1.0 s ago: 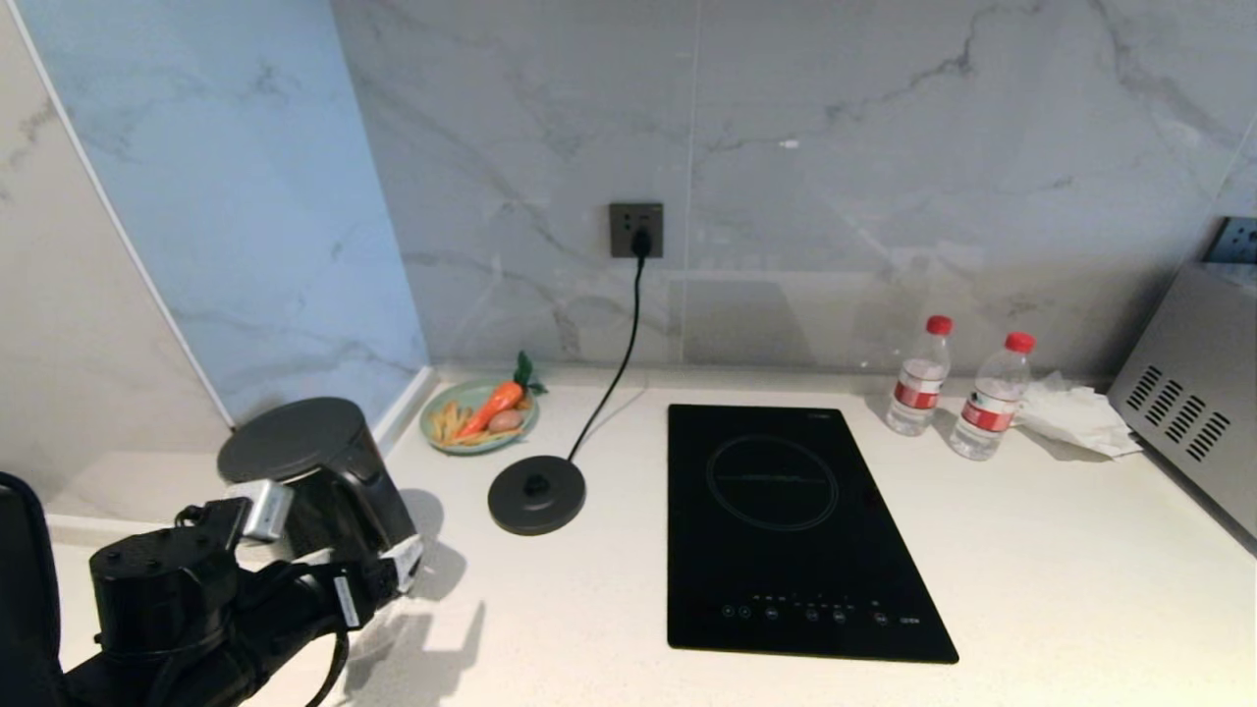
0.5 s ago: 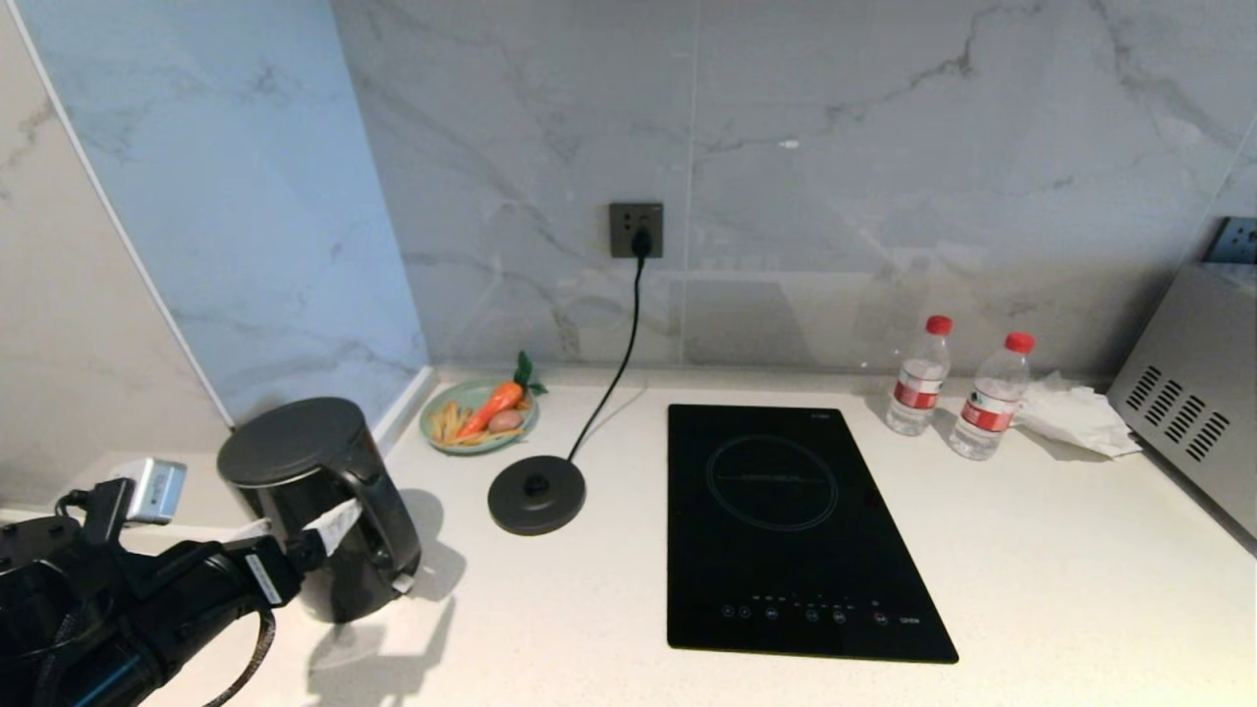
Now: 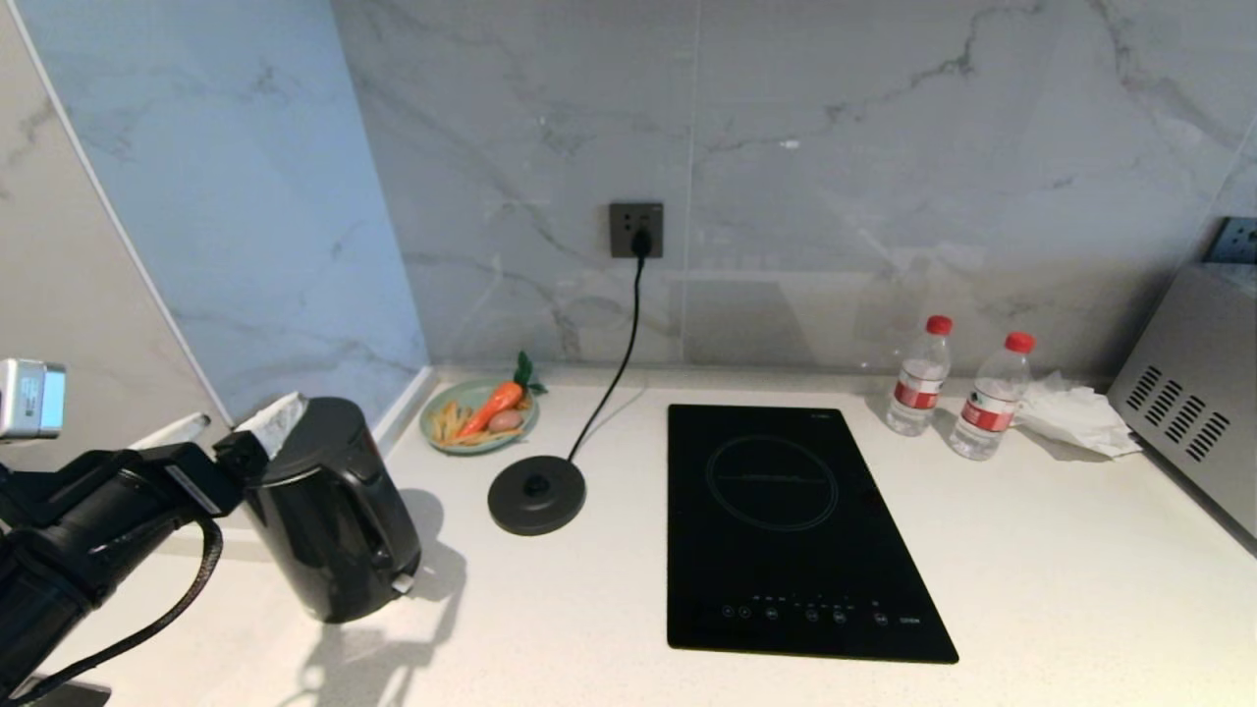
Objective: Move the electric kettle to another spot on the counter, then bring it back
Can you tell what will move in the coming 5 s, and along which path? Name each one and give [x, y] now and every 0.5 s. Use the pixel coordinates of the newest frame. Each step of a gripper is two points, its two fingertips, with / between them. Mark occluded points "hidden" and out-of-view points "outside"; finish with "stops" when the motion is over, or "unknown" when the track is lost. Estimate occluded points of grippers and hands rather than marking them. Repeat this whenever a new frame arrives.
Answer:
robot's left gripper: [200, 415]/[296, 392] [133, 389]/[238, 360] [32, 473]/[128, 461] outside/[44, 668] outside outside outside outside outside outside outside

